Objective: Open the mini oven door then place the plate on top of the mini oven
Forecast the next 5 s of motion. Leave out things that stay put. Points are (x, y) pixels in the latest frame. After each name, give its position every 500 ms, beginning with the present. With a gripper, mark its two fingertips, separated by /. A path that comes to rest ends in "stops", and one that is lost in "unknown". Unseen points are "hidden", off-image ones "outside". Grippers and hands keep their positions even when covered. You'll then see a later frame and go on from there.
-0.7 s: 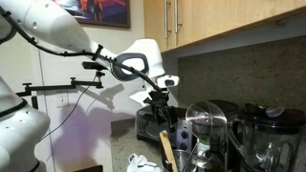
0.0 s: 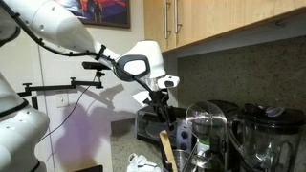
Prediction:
mini oven glass door: (157, 129) (157, 129) (157, 129) (157, 129) (157, 129) (156, 129) (153, 130) (148, 135) (147, 138) (147, 140) (146, 142)
gripper: (172, 129)/(161, 121) (166, 121)/(161, 113) (162, 125)/(159, 116) (161, 128)/(160, 118) (160, 132)/(159, 122) (159, 133)/(159, 122) (150, 137)/(152, 126) (144, 146)/(148, 134) (143, 149)/(148, 137) (141, 150)/(147, 139) (140, 152)/(147, 140)

